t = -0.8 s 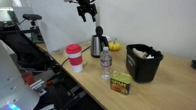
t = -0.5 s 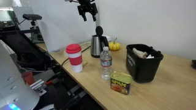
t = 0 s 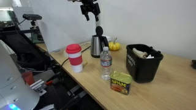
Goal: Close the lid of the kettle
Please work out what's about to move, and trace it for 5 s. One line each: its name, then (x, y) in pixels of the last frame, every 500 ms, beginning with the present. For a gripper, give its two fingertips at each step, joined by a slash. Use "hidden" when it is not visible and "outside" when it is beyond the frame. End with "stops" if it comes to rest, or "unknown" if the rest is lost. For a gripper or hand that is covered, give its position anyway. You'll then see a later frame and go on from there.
black kettle lid: (99, 31) (99, 31) (99, 31) (99, 31) (98, 31) (97, 33) (97, 35) stops
gripper: (97, 21)/(89, 21) (101, 24)/(96, 23) (101, 26)/(101, 26) (101, 28)/(101, 28) (99, 27)/(99, 27) (95, 32)/(95, 32) (93, 35)/(93, 35) (94, 33)/(93, 33) (91, 23)/(91, 23) (90, 24)/(90, 24) (91, 25)/(88, 25)

